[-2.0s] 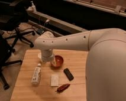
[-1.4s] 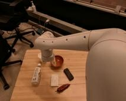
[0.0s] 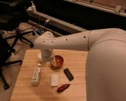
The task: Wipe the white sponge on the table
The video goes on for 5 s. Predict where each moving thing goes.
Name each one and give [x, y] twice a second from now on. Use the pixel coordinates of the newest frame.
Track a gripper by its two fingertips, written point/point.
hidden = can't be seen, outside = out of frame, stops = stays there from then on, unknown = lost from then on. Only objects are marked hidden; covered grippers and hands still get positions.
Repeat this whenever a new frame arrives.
robot's right gripper: [44, 67]/[56, 65] [42, 69]/[55, 65] [42, 77]/[54, 73] [45, 82]/[56, 78] [47, 84]/[58, 81] [47, 84]/[58, 80] [47, 83]/[57, 79] [47, 82]/[58, 79] [50, 82]/[58, 80] [53, 82]/[54, 82] [54, 82]/[54, 81]

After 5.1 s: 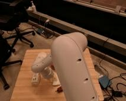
white sponge: [56, 80] [56, 75] [52, 71] [45, 72] [43, 78] [45, 84] [50, 89] [60, 83] [62, 77] [61, 73] [58, 70]
white plastic bottle: [37, 75] [37, 75] [37, 74] [35, 75] [33, 75] stops
red chili pepper: [63, 88] [63, 88] [63, 88] [63, 88] [63, 88] [63, 88] [63, 88] [71, 84] [72, 83] [72, 83] hidden
red bowl: [57, 62] hidden hidden hidden hidden [56, 59] [56, 59] [56, 59] [56, 59] [56, 59] hidden
robot's right gripper: [54, 81]/[55, 81] [55, 76]/[55, 76] [51, 73]/[51, 73] [42, 74]/[43, 73] [39, 80]/[40, 80] [42, 87]/[42, 86] [50, 89]/[51, 89] [60, 84]/[61, 83] [61, 78]/[62, 77] [59, 73]/[60, 73] [56, 71]/[57, 71]

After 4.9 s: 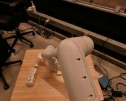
white sponge: [59, 70] [53, 69] [47, 70] [44, 73] [46, 79] [49, 85] [56, 86] [64, 80] [63, 74] hidden hidden
robot's right gripper: [57, 71]/[57, 71] [50, 70]/[50, 70] [41, 73]/[41, 73] [37, 79]/[38, 78] [42, 83]/[43, 83] [47, 86]/[48, 86] [57, 85]/[58, 85] [63, 79]/[64, 79] [63, 73]/[63, 73] [59, 69]/[60, 69] [51, 68]/[52, 68]

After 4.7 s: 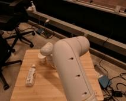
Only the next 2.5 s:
white sponge: hidden hidden hidden [40, 78] [48, 86] [57, 86]
white plastic bottle: [31, 76] [30, 76] [29, 77] stops
robot's right gripper: [56, 68]/[57, 68] [47, 68]/[48, 68] [38, 74]/[39, 73] [36, 83]/[37, 82] [45, 88]/[46, 88] [56, 88]/[56, 88]

